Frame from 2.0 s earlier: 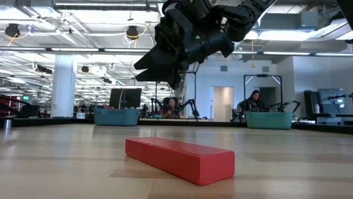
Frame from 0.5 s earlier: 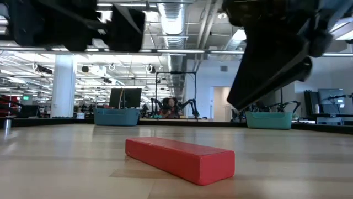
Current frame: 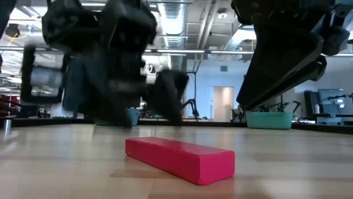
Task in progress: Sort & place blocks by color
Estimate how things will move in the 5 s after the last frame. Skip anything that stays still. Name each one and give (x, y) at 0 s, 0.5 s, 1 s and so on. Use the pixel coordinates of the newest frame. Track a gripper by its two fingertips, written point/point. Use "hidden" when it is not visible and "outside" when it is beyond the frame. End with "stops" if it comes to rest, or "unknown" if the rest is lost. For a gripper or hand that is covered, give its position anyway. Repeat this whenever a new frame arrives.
red rectangular block: (180, 159) (188, 158) (170, 105) hidden hidden hidden hidden hidden hidden hidden hidden
robot's left gripper: (175, 116)/(129, 117) (179, 171)/(149, 178) (168, 104)/(160, 107) (81, 79)/(73, 79) outside outside outside (38, 20)/(23, 11) (61, 54)/(60, 54) (89, 61)/(89, 61) (104, 74)/(104, 74)
robot's right gripper: (240, 104)/(246, 108) (236, 112)/(241, 113) (228, 111)/(232, 108) (209, 110)/(214, 107) (178, 105)/(183, 104) (167, 97)/(173, 97) (163, 99)/(169, 100) (143, 75)/(147, 77) (118, 27)/(121, 33) (124, 34)/(125, 38) (132, 40)/(133, 45)

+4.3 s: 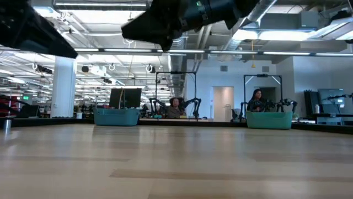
robot's left gripper: (76, 53)/(76, 53) (98, 66)/(98, 66) (126, 78)/(126, 78) (107, 49)/(107, 49) (95, 43)/(95, 43) (92, 30)/(92, 30) (92, 39)/(92, 39) (89, 40)/(89, 40) (91, 43)/(91, 43) (88, 34)/(88, 34) (86, 17)/(86, 17)
robot's right gripper: (122, 27)/(123, 34) (124, 30)/(126, 35) (149, 54)/(150, 57) (177, 31)/(177, 35) (197, 5)/(196, 10) (230, 22)/(227, 26) (259, 9)/(255, 15) (268, 8)/(262, 13) (270, 18)/(264, 23) (273, 20)/(267, 24) (278, 14)/(272, 19)

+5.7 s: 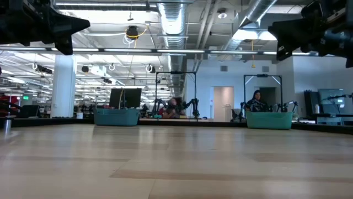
robot's left gripper: (89, 25)/(89, 25) (89, 25)/(89, 25) (88, 22)/(88, 22) (89, 27)/(89, 27) (92, 43)/(92, 43) stops
robot's right gripper: (272, 25)/(267, 29) (275, 29)/(270, 33) (289, 23)/(283, 28) (292, 27)/(286, 31) (285, 45)/(280, 49) stops

